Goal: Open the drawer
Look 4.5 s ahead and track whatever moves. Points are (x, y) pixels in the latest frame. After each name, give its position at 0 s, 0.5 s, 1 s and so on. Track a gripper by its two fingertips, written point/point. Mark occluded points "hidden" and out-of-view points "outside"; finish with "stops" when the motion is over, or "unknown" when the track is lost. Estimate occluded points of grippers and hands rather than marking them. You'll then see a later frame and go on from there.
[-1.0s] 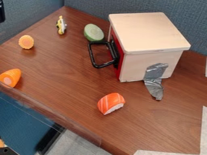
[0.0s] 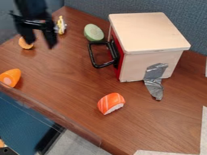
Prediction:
wooden drawer with red front and black handle: (138, 51) (138, 51) (138, 51) (138, 51) (137, 51) (125, 52) (113, 52) (101, 52) (93, 52) (90, 52)
black robot gripper: (30, 44)/(52, 48) (49, 50)/(71, 52) (67, 56)/(89, 56) (83, 61)/(103, 60) (88, 63)/(96, 63) (75, 63)/(82, 63) (63, 63)/(70, 62) (51, 61)/(59, 61) (41, 59)/(50, 57) (32, 49)/(51, 47)

